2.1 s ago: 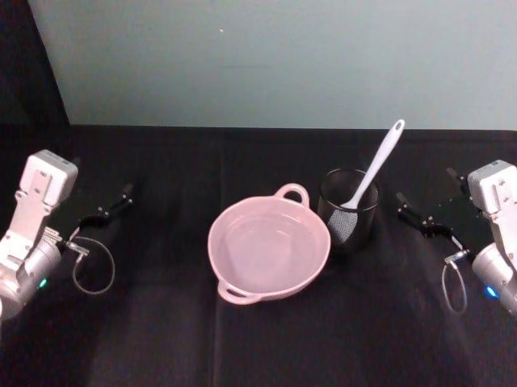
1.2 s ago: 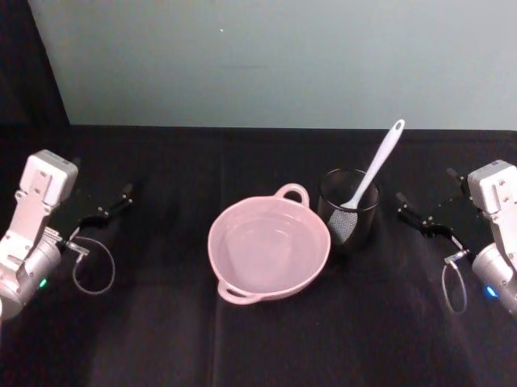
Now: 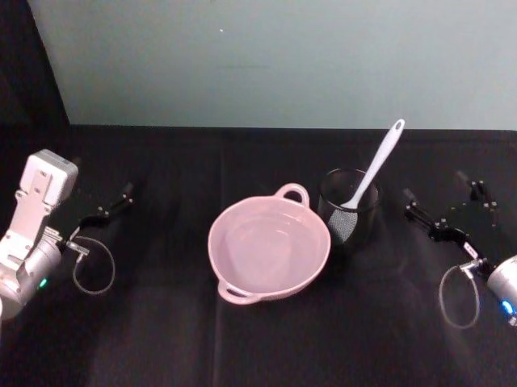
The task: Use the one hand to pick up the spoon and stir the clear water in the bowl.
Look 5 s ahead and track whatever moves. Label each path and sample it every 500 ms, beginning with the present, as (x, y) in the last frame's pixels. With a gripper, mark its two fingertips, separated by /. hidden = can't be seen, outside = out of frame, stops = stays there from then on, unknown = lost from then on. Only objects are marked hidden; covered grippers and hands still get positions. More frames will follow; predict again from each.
white silicone spoon: (365, 183) (365, 183) (365, 183) (365, 183) (365, 183) (364, 174) (361, 146) (359, 118) (359, 115) (357, 117) (273, 159)
robot's right gripper: (404, 195)/(454, 177) (381, 157)/(417, 161) (376, 135)/(401, 154) (374, 130)/(401, 141) (379, 134)/(396, 139) (388, 136)/(393, 138) (386, 105)/(391, 104) (368, 64)/(374, 61) (368, 63)/(374, 60) (368, 65)/(374, 62) (273, 109)/(279, 105)

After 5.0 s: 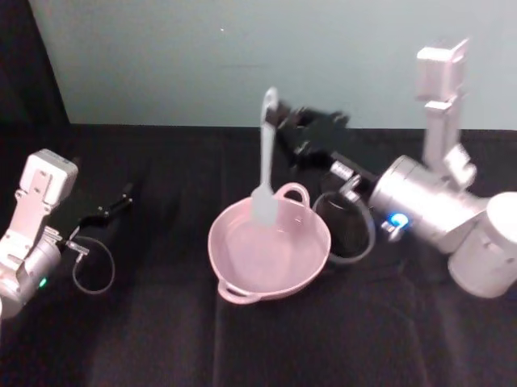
white silicone spoon: (267, 162) (254, 194) (263, 188) (292, 188) (296, 187) (292, 186) (288, 185) (288, 194) (252, 206) (253, 199) (310, 194)
robot's right gripper: (267, 116)/(272, 112) (239, 171)/(244, 167) (255, 145)/(260, 143) (302, 141)/(307, 138) (266, 164)/(271, 160) (239, 154)/(244, 151) (284, 139)/(289, 137) (290, 150)/(295, 147) (233, 164)/(238, 161) (251, 152)/(256, 149) (313, 146)/(318, 144)

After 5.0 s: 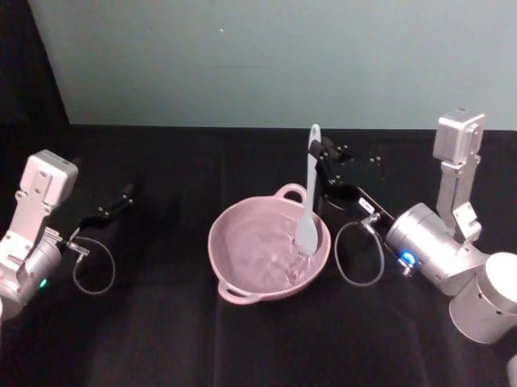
white silicone spoon: (310, 194) (271, 217) (239, 203) (290, 184) (280, 195) (247, 201) (263, 185) (281, 184) (271, 197) (237, 201) (263, 182)
robot's right gripper: (313, 146)/(318, 144) (263, 170)/(269, 167) (232, 156)/(237, 153) (291, 132)/(296, 130) (290, 145)/(295, 142) (229, 161)/(234, 157) (251, 135)/(256, 132) (307, 124)/(312, 122) (263, 156)/(268, 153) (223, 153)/(228, 150) (267, 129)/(273, 127)

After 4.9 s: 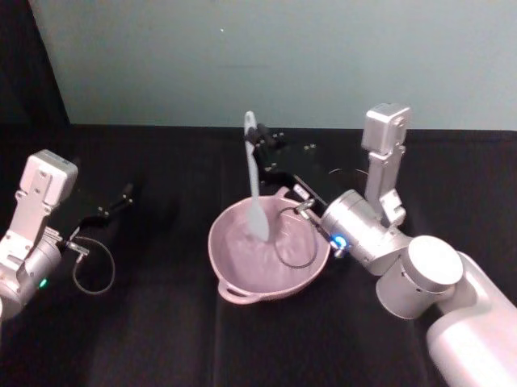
white silicone spoon: (254, 181) (296, 183) (276, 183) (255, 184) (254, 193) (266, 208) (290, 168) (315, 128) (340, 120) (355, 140) (362, 163)
robot's right gripper: (252, 133)/(257, 130) (294, 134)/(300, 132) (236, 158)/(241, 155) (218, 143)/(223, 140) (290, 126)/(296, 124) (250, 160)/(256, 157) (234, 145)/(240, 141) (310, 63)/(316, 60) (353, 64)/(359, 62) (369, 86)/(375, 84) (383, 113)/(387, 112)

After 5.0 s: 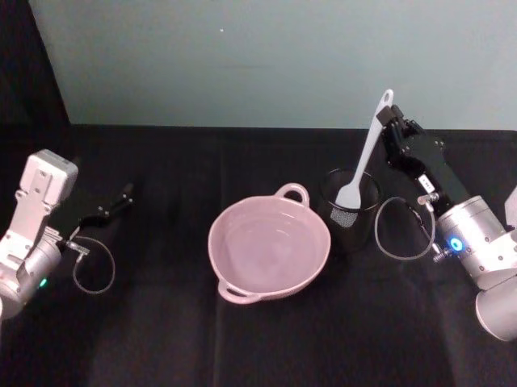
white silicone spoon: (362, 163) (359, 174) (355, 179) (360, 182) (365, 186) (369, 188) stops
robot's right gripper: (383, 113)/(387, 112) (383, 126)/(387, 126) (376, 133)/(381, 133) (382, 139)/(386, 139) (387, 140)/(396, 140) (385, 150)/(411, 152) (389, 189)/(427, 188) (429, 204)/(477, 197) (441, 232)/(492, 221) (416, 212)/(464, 190) (393, 187)/(437, 165)

